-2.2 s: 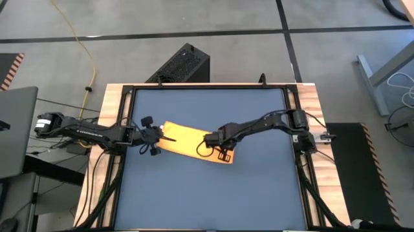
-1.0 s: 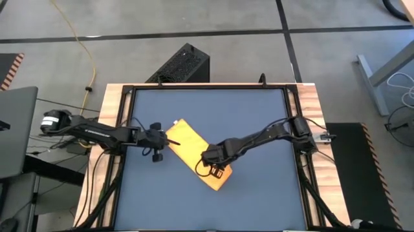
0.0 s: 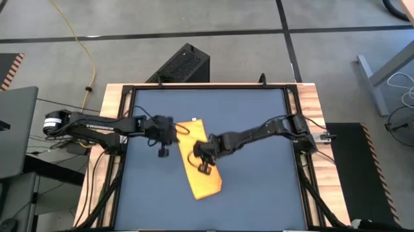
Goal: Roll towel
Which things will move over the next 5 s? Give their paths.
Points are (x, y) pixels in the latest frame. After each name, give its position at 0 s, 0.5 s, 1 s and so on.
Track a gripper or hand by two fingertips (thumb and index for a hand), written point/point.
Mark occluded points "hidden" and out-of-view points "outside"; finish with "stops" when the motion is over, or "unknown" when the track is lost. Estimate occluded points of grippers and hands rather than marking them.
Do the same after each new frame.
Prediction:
yellow towel: (198, 159) (198, 159) (187, 156) (186, 155) (185, 155) (185, 151) (185, 150) (185, 149) (186, 153) (188, 153) (191, 150)
human hand: outside outside outside outside outside (389, 208)/(385, 213) outside outside outside outside (383, 196)/(378, 195)
robot's left gripper: (181, 142)/(181, 142) (195, 163)/(195, 163) (181, 159)/(181, 159) (178, 160)/(178, 160) (187, 181)/(187, 181) (177, 182)/(177, 182) (171, 174)/(171, 174) (171, 174)/(171, 174) (168, 159)/(168, 159) (180, 174)/(180, 174) (175, 180)/(175, 180)
robot's right gripper: (201, 157)/(202, 157) (196, 132)/(197, 131) (201, 137)/(202, 136) (199, 130)/(199, 130) (202, 137)/(203, 136) (204, 122)/(204, 122) (203, 120)/(203, 120) (201, 120)/(201, 119) (210, 141)/(210, 141) (207, 131)/(207, 131) (210, 129)/(211, 129)

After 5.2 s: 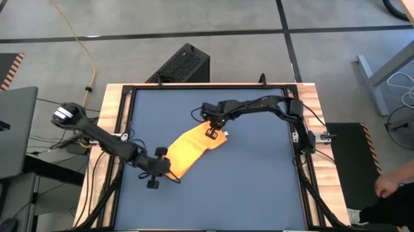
yellow towel: (191, 149) (191, 149) (192, 148) (192, 145) (191, 143) (190, 141) (189, 134) stops
human hand: (383, 196)/(378, 195) (385, 186)/(378, 184) (383, 186)/(376, 184) (380, 185)/(373, 184) (382, 186)/(376, 185) (384, 188)/(378, 187) (386, 188)/(379, 187) (385, 186)/(378, 184) (381, 214)/(371, 211) (391, 229)/(387, 224) outside
robot's left gripper: (170, 173)/(170, 173) (167, 164)/(167, 164) (170, 171)/(170, 171) (169, 168)/(169, 168) (164, 156)/(164, 156) (166, 156)/(166, 156) (167, 138)/(167, 138) (171, 152)/(171, 152) (174, 160)/(174, 162) (172, 152)/(171, 159) (166, 151)/(166, 155)
robot's right gripper: (214, 127)/(214, 127) (211, 124)/(211, 124) (210, 126)/(210, 126) (211, 115)/(212, 114) (210, 127)/(210, 126) (210, 131)/(210, 131) stops

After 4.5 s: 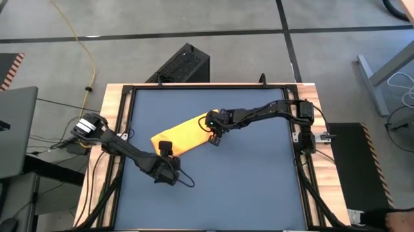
human hand: (391, 229)/(387, 224) outside outside outside (395, 169)/(391, 166) (360, 130)/(356, 129) (325, 90)/(321, 92) (301, 46)/(295, 49) outside outside outside
robot's left gripper: (172, 152)/(171, 159) (166, 151)/(166, 155) (161, 149)/(161, 149) (154, 148)/(154, 150) (157, 149)/(157, 154) (165, 151)/(165, 156) (165, 147)/(165, 156) (159, 145)/(159, 150) (157, 151)/(157, 151) (153, 155)/(152, 158) (144, 153)/(145, 159)

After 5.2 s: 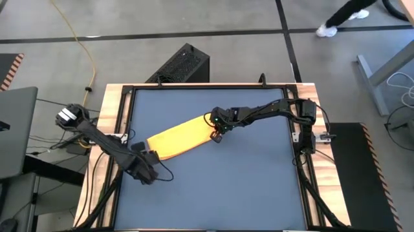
yellow towel: (184, 136) (184, 136) (184, 136) (184, 136) (185, 136) (186, 136) (187, 134) (188, 133) (191, 128) (195, 123) (196, 123)
robot's left gripper: (149, 159)/(150, 165) (152, 158)/(152, 162) (153, 157)/(153, 158) (159, 149)/(159, 149) (159, 148)/(159, 148) (158, 149)/(158, 149) (162, 147)/(162, 147) (163, 145)/(163, 145) (165, 138)/(165, 138) (169, 139)/(169, 139) (173, 139)/(173, 139)
robot's right gripper: (216, 129)/(217, 129) (216, 129)/(216, 128) (216, 129)/(216, 128) (216, 128)/(216, 128) (216, 128)/(216, 128) (215, 125)/(216, 125) (210, 126)/(210, 126) (197, 140)/(198, 139) (203, 127)/(203, 127) (194, 131)/(194, 131) (183, 146)/(183, 146)

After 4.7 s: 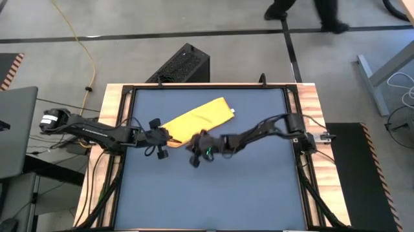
robot's right gripper: (185, 146)/(185, 145) (181, 147)/(182, 147) (180, 149)/(181, 149) (177, 141)/(177, 140) (173, 142)/(173, 142) (182, 144)/(182, 144) (179, 142)/(179, 141) (174, 150)/(174, 150) (175, 147)/(175, 147) (178, 145)/(178, 144) (171, 145)/(171, 145)

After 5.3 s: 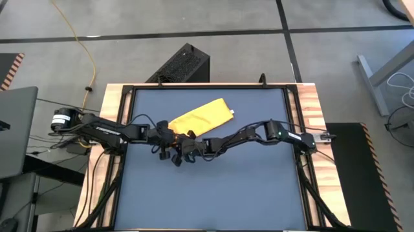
yellow towel: (196, 124) (197, 126) (193, 137) (193, 142) (194, 139) (194, 140) (193, 145) (193, 150) stops
robot's left gripper: (176, 142)/(176, 142) (175, 149)/(175, 149) (173, 163)/(173, 163) (177, 168)/(177, 168) (172, 156)/(172, 156) (171, 162)/(171, 162) (178, 185)/(178, 185) (179, 186)/(179, 186) (172, 193)/(172, 193) (171, 187)/(171, 187) (180, 173)/(179, 177)
robot's right gripper: (172, 145)/(172, 145) (181, 146)/(181, 146) (198, 135)/(198, 135) (201, 135)/(201, 135) (196, 133)/(196, 132) (185, 158)/(185, 158) (194, 174)/(194, 173) (198, 187)/(198, 186) (202, 186)/(203, 185) (206, 182)/(206, 180) (206, 178)/(203, 172)

